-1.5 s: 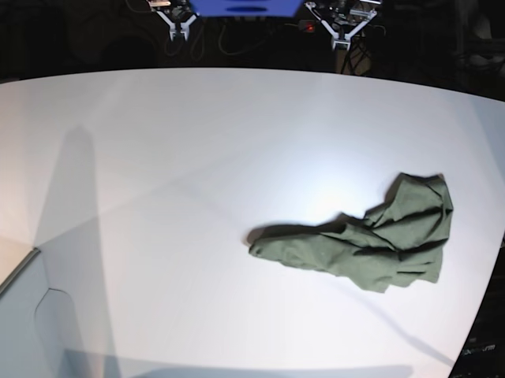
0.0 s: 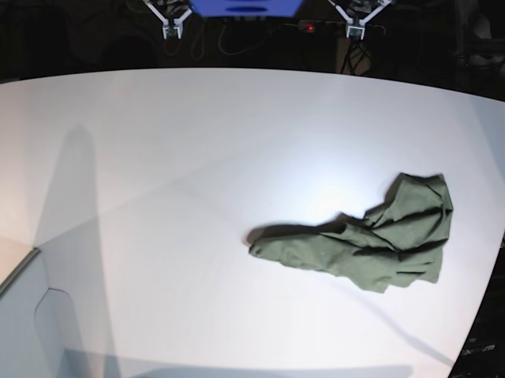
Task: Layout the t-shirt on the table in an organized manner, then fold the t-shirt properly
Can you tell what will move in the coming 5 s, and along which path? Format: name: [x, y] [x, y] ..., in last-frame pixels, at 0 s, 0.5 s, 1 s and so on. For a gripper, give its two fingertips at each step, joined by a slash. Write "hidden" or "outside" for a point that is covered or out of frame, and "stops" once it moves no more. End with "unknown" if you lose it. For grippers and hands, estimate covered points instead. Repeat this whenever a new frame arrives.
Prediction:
green t-shirt: [374, 243] [374, 243] [374, 243] [374, 243] [374, 243] [374, 243] [374, 243] [374, 243] [374, 243] [374, 243] [387, 239]
robot's left gripper: [349, 2]/[349, 2] [361, 16]/[361, 16] [416, 85]/[416, 85] [435, 133]/[400, 136] [440, 163]/[409, 176] [429, 180]/[401, 194] [405, 205]/[405, 205] [408, 183]/[388, 192] [418, 174]/[399, 192] [405, 182]/[405, 183] [448, 255]/[447, 255]
robot's right gripper: [184, 2]/[183, 2] [162, 16]/[161, 16] [143, 71]/[142, 71] [165, 112]/[139, 112] [168, 110]/[140, 112] [168, 110]/[140, 112] [165, 109]/[137, 111] [165, 113]/[137, 115] [165, 112]/[137, 115] [166, 111]/[138, 114] [162, 115]/[134, 117]

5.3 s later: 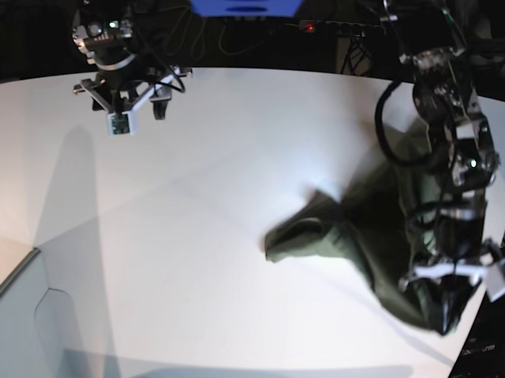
green t-shirt: [395, 236] [365, 259] [325, 224] [305, 216] [304, 216] [304, 216] [305, 216] [289, 213] [273, 210] stops
robot's left gripper: [443, 324]/[442, 325] outside [179, 283]/[178, 283] [240, 224]/[202, 213] [414, 187]/[388, 200] [431, 165]/[409, 182] [430, 166]/[409, 184] [443, 164]/[425, 184] [432, 196]/[411, 215] [385, 207]/[364, 214] [384, 207]/[364, 214]
robot's right gripper: [162, 115]/[134, 117] [162, 112]/[134, 115] [106, 115]/[80, 112] [77, 128]/[52, 125] [136, 180]/[108, 184] [160, 187]/[136, 190] [195, 177]/[172, 182] [139, 195]/[137, 196] [130, 212]/[128, 212] [131, 212]/[128, 212] [132, 206]/[130, 206]

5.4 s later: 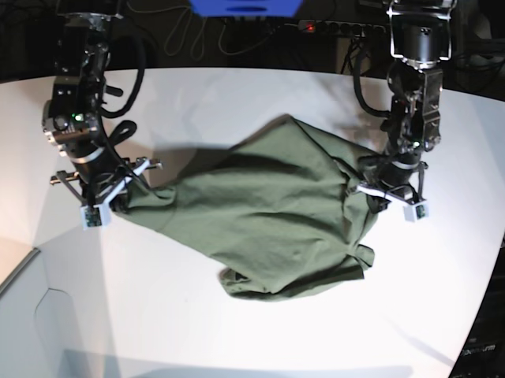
green t-shirt: [270, 210] [276, 224] [268, 248] [254, 250] [239, 243] [239, 243] [240, 245] [237, 253] [230, 260] stops
robot's left gripper: [376, 209]/[375, 209] [424, 286]/[423, 286] [423, 340]/[422, 340] [343, 360]/[325, 366] [345, 253]/[310, 261] [316, 226]/[281, 231] [305, 239]/[304, 239] [352, 362]/[351, 362] [364, 335]/[355, 338] [367, 262]/[345, 268] [357, 252]/[336, 260]
robot's right gripper: [125, 208]/[123, 208] [93, 224]/[91, 224] [69, 220]/[67, 220] [61, 225]/[59, 224] [65, 222]/[63, 222] [71, 215]/[69, 215] [75, 208]/[73, 208] stops

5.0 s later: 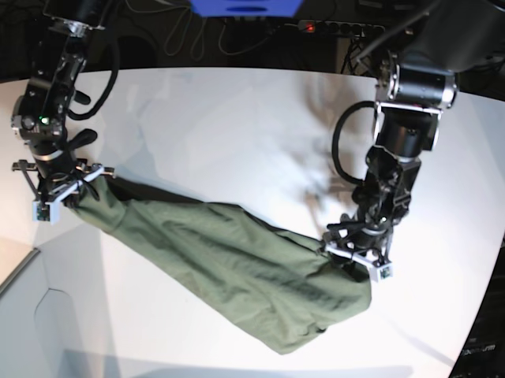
green t-shirt: [233, 262] [233, 262] [233, 262] [246, 250] [282, 223] [311, 204] [302, 219] [292, 295] [235, 336] [190, 337] [272, 272]
robot's left gripper: [357, 252]/[336, 260] [356, 246]/[336, 254] [347, 248]/[346, 248] [359, 223]/[358, 224] [450, 164]/[450, 164] [473, 131]/[473, 131] [475, 179]/[475, 180] outside outside outside [467, 249]/[466, 249]
robot's right gripper: [76, 204]/[74, 204] [76, 204]/[74, 204] [76, 204]/[74, 204] [72, 205]/[70, 204] [91, 181]/[89, 181] [139, 154]/[137, 154] [128, 179]/[126, 179] [88, 349]/[86, 349] outside outside [126, 234]/[123, 234]

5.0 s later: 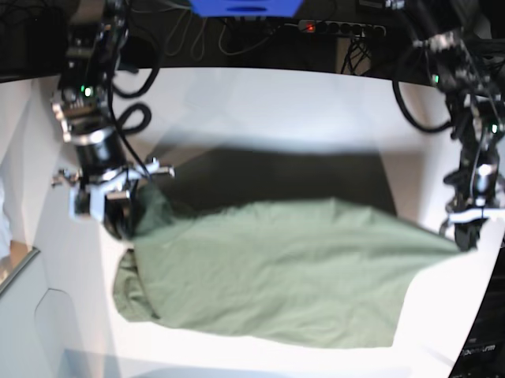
green t-shirt: [272, 272] [286, 228] [292, 208] [298, 196] [298, 196] [297, 194] [296, 192] [294, 190] [293, 186] [290, 180] [290, 180]
robot's left gripper: [467, 249]/[466, 249] [476, 182]/[475, 183] [479, 141]/[479, 141] [487, 138]/[487, 138] [489, 134]/[487, 136] outside [447, 181]/[439, 194] [459, 156]/[450, 167] [470, 140]/[460, 151] [480, 142]/[469, 152] [482, 188]/[470, 199]
robot's right gripper: [126, 234]/[123, 234] [134, 147]/[132, 147] [153, 103]/[151, 103] [170, 83]/[155, 87] [144, 164]/[118, 168] [159, 191]/[137, 192] [146, 172]/[129, 173] [145, 124]/[128, 127] [144, 95]/[127, 98] [137, 108]/[118, 111] [138, 224]/[117, 224]

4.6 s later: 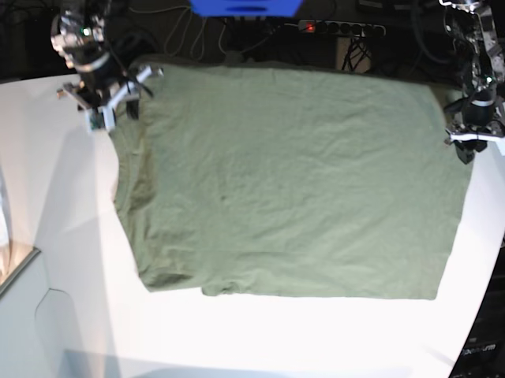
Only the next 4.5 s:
green t-shirt: [290, 180] [290, 180] [290, 180] [294, 180] [313, 178] [317, 176] [317, 175] [316, 175] [313, 177] [309, 179]
robot's left gripper: [479, 148]/[467, 158] [479, 186]/[467, 197] [468, 155]/[457, 165] [465, 154]/[455, 165] [465, 153]/[454, 163] [464, 153]/[454, 164] [465, 152]/[454, 163] [461, 152]/[451, 163] [460, 153]/[450, 164] [452, 154]/[441, 165]
robot's right gripper: [137, 121]/[118, 124] [137, 235]/[113, 235] [132, 241]/[109, 237] [142, 238]/[141, 238] [193, 257]/[191, 258] [276, 142]/[264, 152] [224, 208]/[199, 220] [209, 204]/[191, 211] [190, 231]/[173, 237] [151, 295]/[134, 298]

